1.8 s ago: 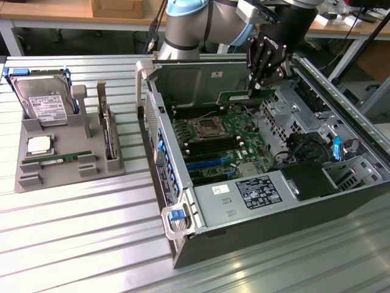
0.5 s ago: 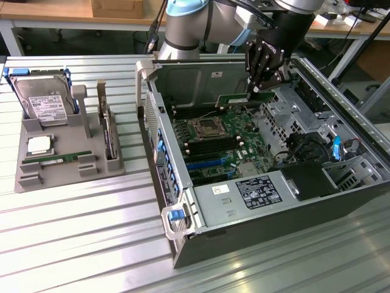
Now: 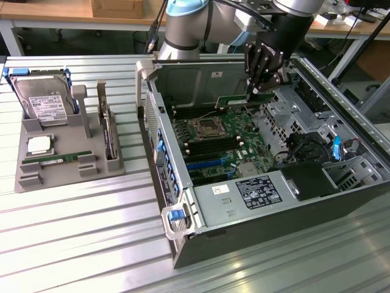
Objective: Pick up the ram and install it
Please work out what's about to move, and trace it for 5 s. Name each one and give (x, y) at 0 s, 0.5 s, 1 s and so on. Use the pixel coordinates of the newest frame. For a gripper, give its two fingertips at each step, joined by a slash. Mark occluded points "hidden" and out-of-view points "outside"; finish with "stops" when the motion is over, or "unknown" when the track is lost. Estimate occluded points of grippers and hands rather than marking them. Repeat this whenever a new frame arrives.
green RAM stick: (244, 100) (243, 101) (243, 103) (243, 104) (242, 105) (241, 106) (241, 107) stops
gripper: (249, 98)/(250, 99) (249, 99)/(249, 100) (248, 101)/(249, 102) (247, 102)/(248, 103) (247, 103)/(248, 104) (247, 104)/(247, 105) (246, 104)/(247, 105) stops

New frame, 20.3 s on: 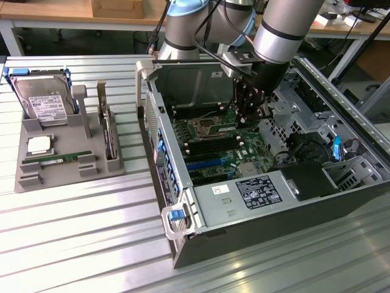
green RAM stick: (233, 127) (232, 128) (230, 129) (227, 131) (225, 133) (221, 135) (219, 137) (218, 139) (217, 140) stops
gripper: (238, 125)/(239, 126) (238, 127)/(238, 128) (235, 128)/(236, 129) (233, 128)/(233, 129) (230, 131)/(230, 132) (226, 133)/(226, 134) (224, 136)/(225, 137) (224, 137)/(224, 139) (223, 138)/(224, 139) (222, 140)/(223, 141) (222, 141)/(222, 142)

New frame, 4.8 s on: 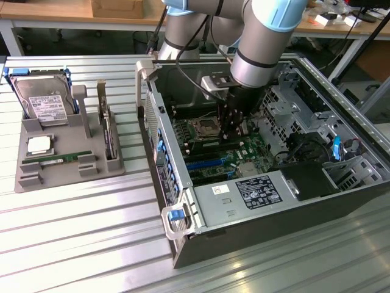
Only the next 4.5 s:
gripper: (222, 141)/(223, 142) (221, 142)/(221, 143) (221, 142)/(221, 143) (220, 142)/(221, 143) (220, 142)/(221, 144) (221, 137)/(222, 140) (233, 138)/(233, 138) (246, 136)/(246, 137) (252, 132)/(252, 132) (258, 128)/(258, 128)

